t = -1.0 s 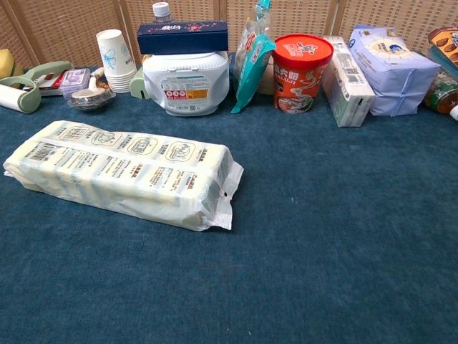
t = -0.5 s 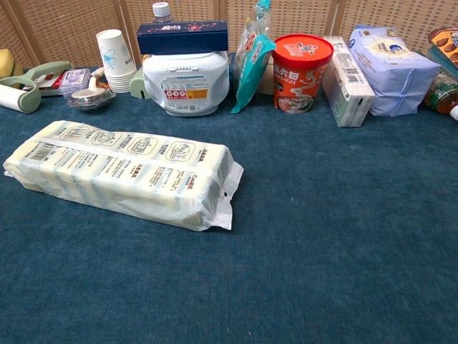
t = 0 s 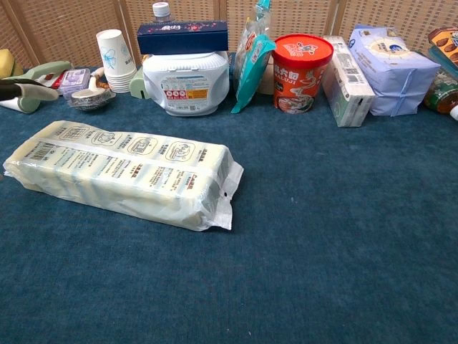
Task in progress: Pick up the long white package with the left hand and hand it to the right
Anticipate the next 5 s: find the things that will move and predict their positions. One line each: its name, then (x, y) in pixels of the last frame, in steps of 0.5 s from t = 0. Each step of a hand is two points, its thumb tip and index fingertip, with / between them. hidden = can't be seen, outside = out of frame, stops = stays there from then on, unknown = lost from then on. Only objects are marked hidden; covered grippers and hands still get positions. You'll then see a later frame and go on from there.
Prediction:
long white package: (123, 174) (122, 173) (119, 163) (134, 126) (204, 111) (264, 125) (296, 127) (311, 126) (304, 108) (313, 111) (313, 105)
left robot hand: (1, 177)/(58, 95) (54, 178)/(103, 110) (66, 183)/(108, 123) (70, 152)/(108, 86) (126, 140)/(163, 68) (180, 154)/(213, 83) (208, 156)/(236, 87) (223, 149)/(250, 82) (215, 133)/(243, 66) (225, 131)/(253, 65) (224, 121)/(262, 49)
right robot hand: outside outside outside outside (455, 178)/(436, 67) (438, 172)/(398, 45) (412, 167)/(371, 26) (401, 163)/(365, 19) (405, 167)/(364, 24) (387, 154)/(354, 53) (381, 144)/(354, 61)

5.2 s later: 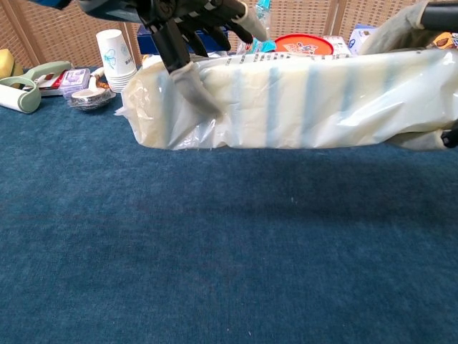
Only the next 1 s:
long white package: (310, 100) (337, 94) (353, 83)
left robot hand: (220, 115)/(266, 39) (122, 72)/(161, 6) outside
right robot hand: (383, 140)/(357, 59) (401, 132)/(374, 58) (414, 119)/(391, 48)

